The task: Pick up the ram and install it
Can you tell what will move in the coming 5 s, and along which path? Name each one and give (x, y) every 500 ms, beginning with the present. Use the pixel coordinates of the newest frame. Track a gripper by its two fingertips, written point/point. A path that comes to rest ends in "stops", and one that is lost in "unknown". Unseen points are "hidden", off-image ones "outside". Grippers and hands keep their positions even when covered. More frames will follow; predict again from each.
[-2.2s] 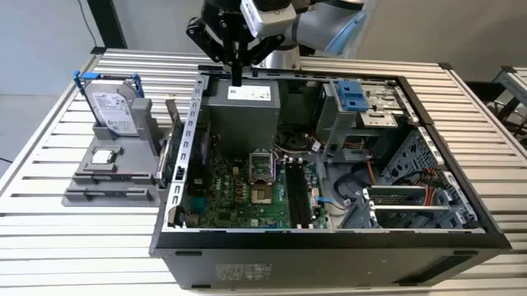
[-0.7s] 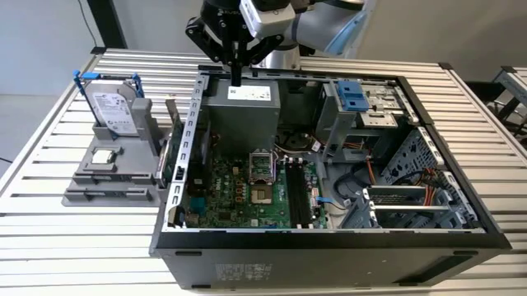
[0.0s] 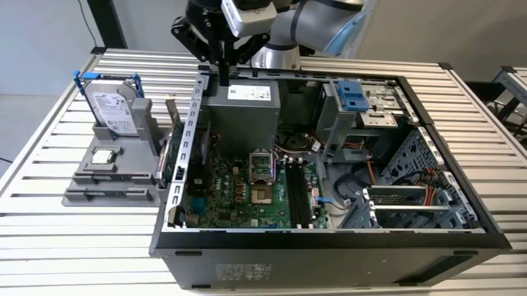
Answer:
gripper: (226, 83)/(226, 83) (216, 83)/(216, 83) (209, 83)/(209, 83) (202, 82)/(202, 82) (193, 82)/(193, 82) (184, 82)/(184, 82) (174, 81)/(174, 81) (164, 81)/(164, 81) (154, 81)/(154, 81) (143, 80)/(143, 80) (133, 80)/(133, 80)

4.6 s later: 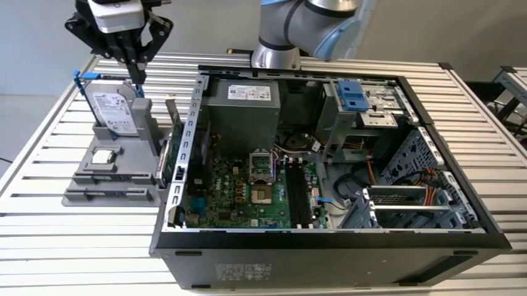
gripper: (141, 80)/(141, 80) (131, 80)/(131, 80) (122, 80)/(122, 80) (112, 79)/(112, 79) (103, 79)/(103, 79) (94, 79)/(94, 79) (85, 79)/(85, 79) (79, 78)/(79, 78) (78, 78)/(78, 78) (77, 79)/(77, 79) (73, 85)/(73, 85)

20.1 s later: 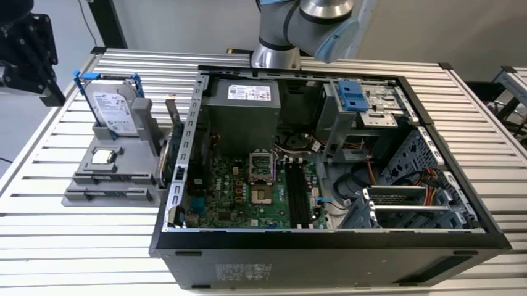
gripper: (57, 102)/(57, 102) (55, 103)/(55, 103) (56, 105)/(56, 105) (56, 108)/(56, 108) (57, 110)/(57, 110) (57, 110)/(57, 110) (63, 81)/(39, 127) (63, 81)/(40, 127) (64, 81)/(40, 127) (64, 82)/(40, 127) (66, 86)/(43, 131)

